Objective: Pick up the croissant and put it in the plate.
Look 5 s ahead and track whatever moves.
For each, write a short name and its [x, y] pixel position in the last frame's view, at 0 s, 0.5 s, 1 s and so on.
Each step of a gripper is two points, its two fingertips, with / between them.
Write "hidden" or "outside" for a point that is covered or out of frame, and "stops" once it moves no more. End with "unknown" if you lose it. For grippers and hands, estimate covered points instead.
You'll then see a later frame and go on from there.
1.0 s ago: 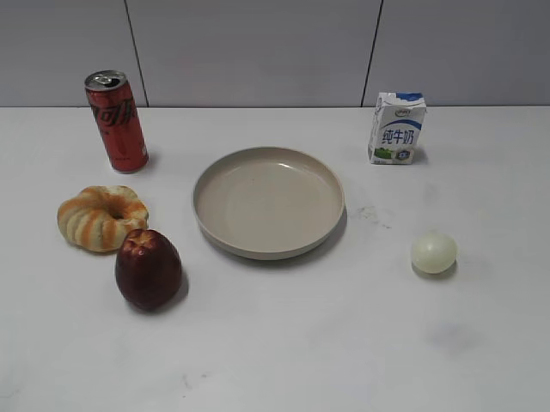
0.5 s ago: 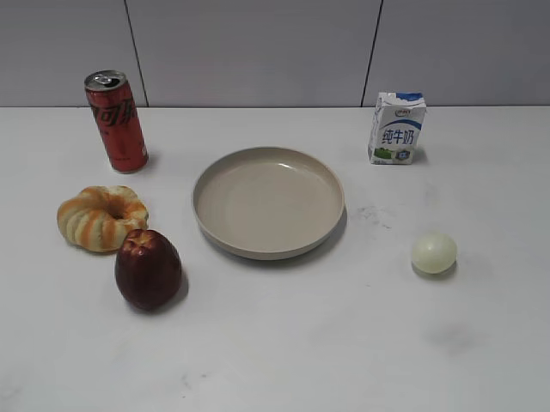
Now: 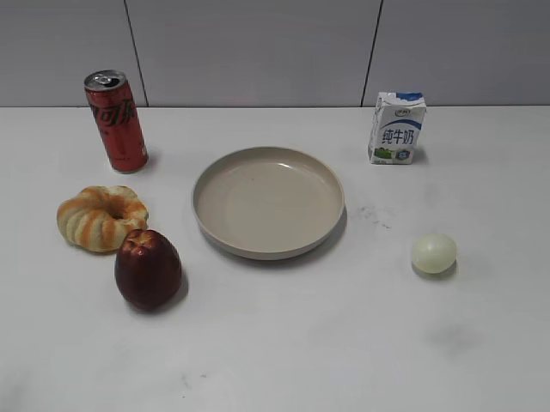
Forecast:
ring-shaped striped croissant: [102, 219] [102, 219] [102, 219] [117, 210] [170, 179] [223, 148] [256, 158] [261, 196] [260, 204] stops
robot's left gripper: outside outside [54, 182]/[101, 193] [82, 219]/[115, 227] [92, 188]/[105, 190] [202, 92]/[215, 96] [253, 178]/[264, 182] [239, 178]/[277, 195] [210, 100]/[254, 121] outside/[59, 22] outside

